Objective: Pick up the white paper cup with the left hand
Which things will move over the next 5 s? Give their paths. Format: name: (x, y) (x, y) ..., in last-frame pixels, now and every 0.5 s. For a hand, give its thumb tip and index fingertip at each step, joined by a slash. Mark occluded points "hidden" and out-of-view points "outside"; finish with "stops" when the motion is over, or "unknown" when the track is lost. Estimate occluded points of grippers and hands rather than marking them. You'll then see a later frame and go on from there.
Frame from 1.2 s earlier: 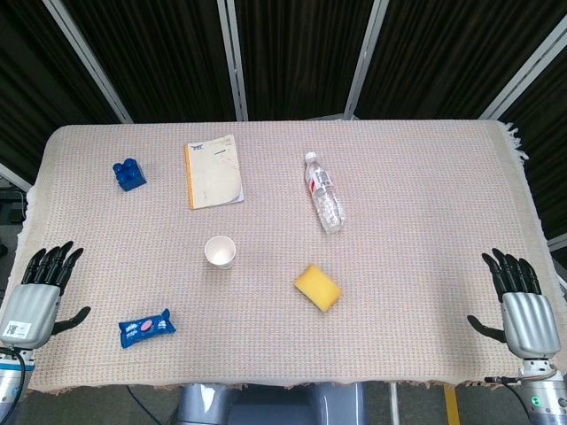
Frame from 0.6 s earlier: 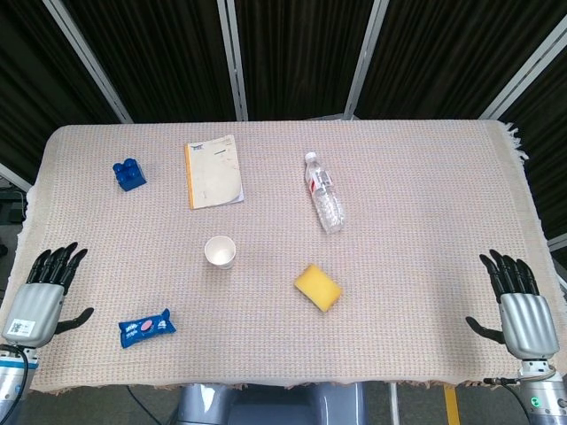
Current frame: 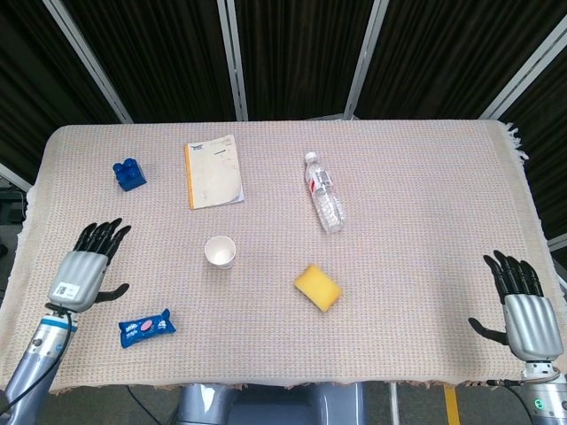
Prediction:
white paper cup: (221, 252) (221, 252) (220, 254) (221, 259) (211, 269) (200, 268) (200, 269) (202, 270) (209, 269) (212, 268) (207, 275)
left robot hand: (128, 285)/(131, 227) (193, 269)/(203, 222) (219, 272)/(226, 238) (225, 273)/(227, 244) (207, 281)/(206, 246) (194, 282)/(197, 235) (200, 283)/(209, 246) (205, 286)/(214, 255) (214, 282)/(216, 256) (220, 280)/(216, 253) (216, 287)/(212, 260)
right robot hand: (469, 319)/(485, 256) (473, 317)/(491, 253) (479, 314)/(500, 250) (477, 314)/(497, 251) (477, 313)/(498, 250) (476, 313)/(497, 249) (477, 313)/(499, 249) (475, 314)/(497, 249) (473, 315)/(493, 251) stops

